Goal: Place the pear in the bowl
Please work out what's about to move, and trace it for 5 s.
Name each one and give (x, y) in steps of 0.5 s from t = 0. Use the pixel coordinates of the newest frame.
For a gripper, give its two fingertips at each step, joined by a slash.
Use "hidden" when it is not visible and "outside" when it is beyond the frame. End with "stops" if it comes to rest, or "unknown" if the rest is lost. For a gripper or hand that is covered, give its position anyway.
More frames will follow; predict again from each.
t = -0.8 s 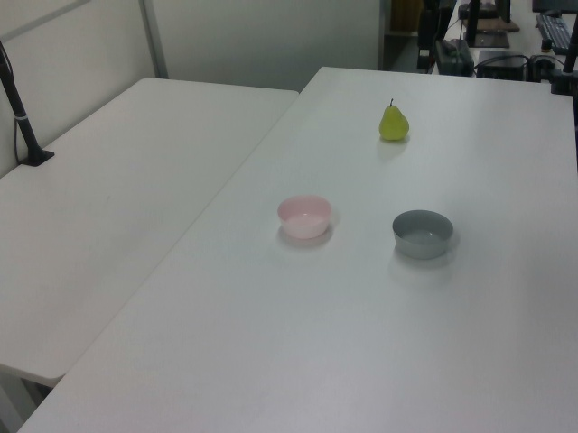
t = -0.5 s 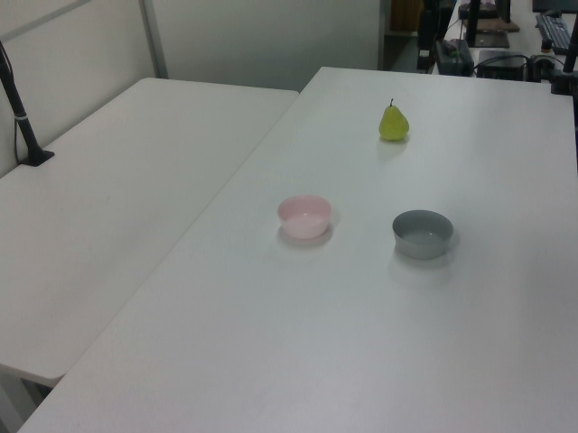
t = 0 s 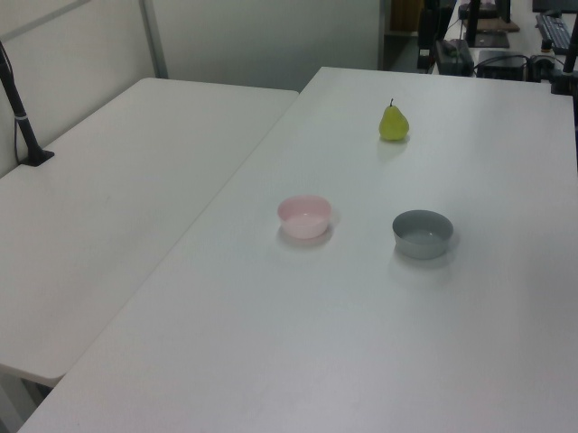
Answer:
green pear: (394, 124) (394, 124) (394, 124) (394, 124) (394, 124) (394, 124) (394, 124) (394, 124) (394, 124) (392, 122) (393, 107)
gripper: (426, 57)/(422, 69) (427, 54)/(423, 67) (432, 35)/(437, 47) (418, 25)/(420, 41) (405, 44)/(402, 62) (404, 61)/(400, 81) (409, 84)/(403, 104) (404, 101)/(397, 121) (398, 112)/(392, 131) (395, 117)/(390, 131) (394, 104)/(390, 117)

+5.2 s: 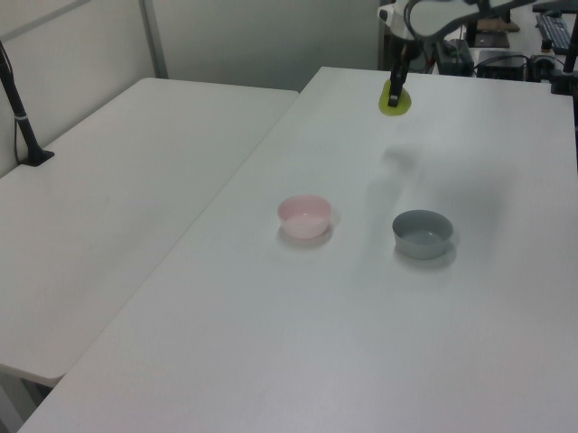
green pear: (395, 98) (394, 88) (376, 104) (351, 128) (324, 155) (305, 184) (306, 205) stops
gripper: (396, 92)/(393, 105) (395, 82)/(391, 94) (380, 98)/(375, 110) (352, 114)/(344, 128) (326, 150)/(318, 165) (305, 179)/(297, 195) (308, 196)/(301, 213) (309, 181)/(297, 206) (335, 125)/(320, 149) (381, 86)/(367, 109) (416, 70)/(404, 87)

